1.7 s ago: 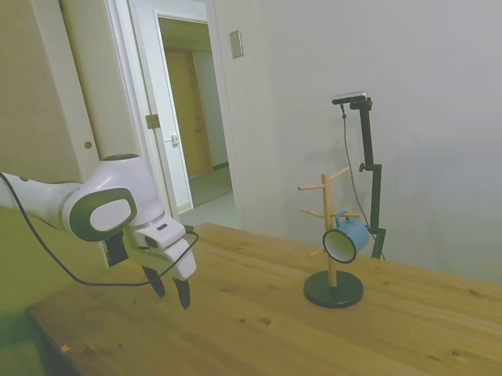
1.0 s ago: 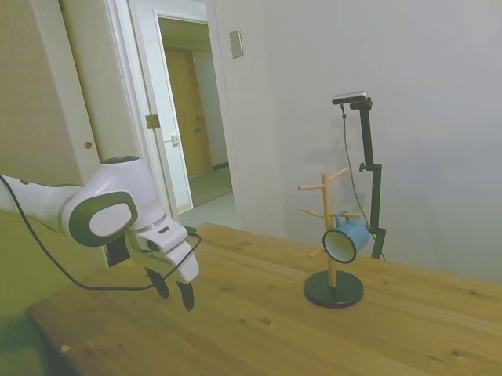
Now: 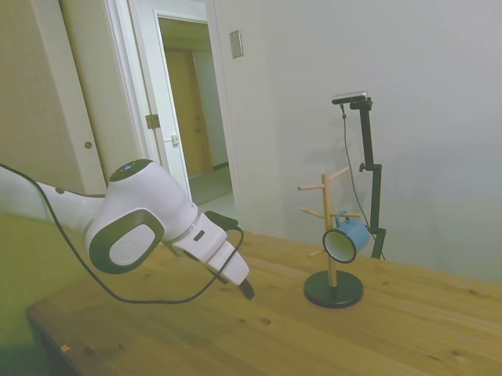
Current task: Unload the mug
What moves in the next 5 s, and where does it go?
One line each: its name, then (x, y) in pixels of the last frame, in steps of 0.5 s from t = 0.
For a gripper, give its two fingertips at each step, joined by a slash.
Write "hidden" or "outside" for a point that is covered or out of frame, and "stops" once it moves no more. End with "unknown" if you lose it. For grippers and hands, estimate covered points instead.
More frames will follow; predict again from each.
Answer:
gripper: (251, 295)/(229, 281) (288, 277)/(264, 264) (321, 277)/(296, 260) (352, 272)/(325, 254) (372, 267)/(343, 251) (374, 251)/(345, 241) (377, 247)/(350, 239) (375, 244)/(351, 238) (369, 243)/(356, 240) (363, 242)/(361, 242) (361, 240)/(360, 240)

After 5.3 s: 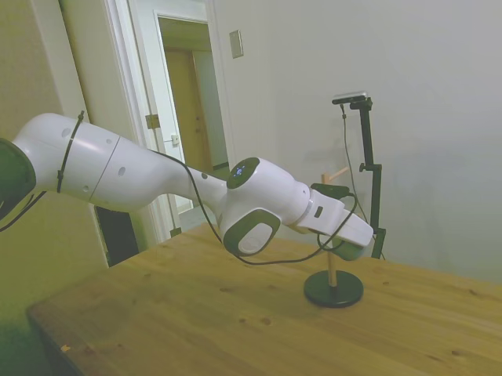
blue enamel mug: (342, 238) (353, 244) (318, 261) (238, 280) (212, 286) (223, 299) (230, 302) (234, 302) stops
gripper: (360, 244)/(360, 244) (374, 252)/(374, 252) (338, 273)/(338, 273) (255, 288)/(255, 288) (223, 293)/(223, 293) (239, 306)/(239, 306) (244, 310)/(244, 310) (247, 310)/(247, 310) (250, 310)/(245, 308) (254, 305)/(236, 298) (248, 292)/(222, 283)

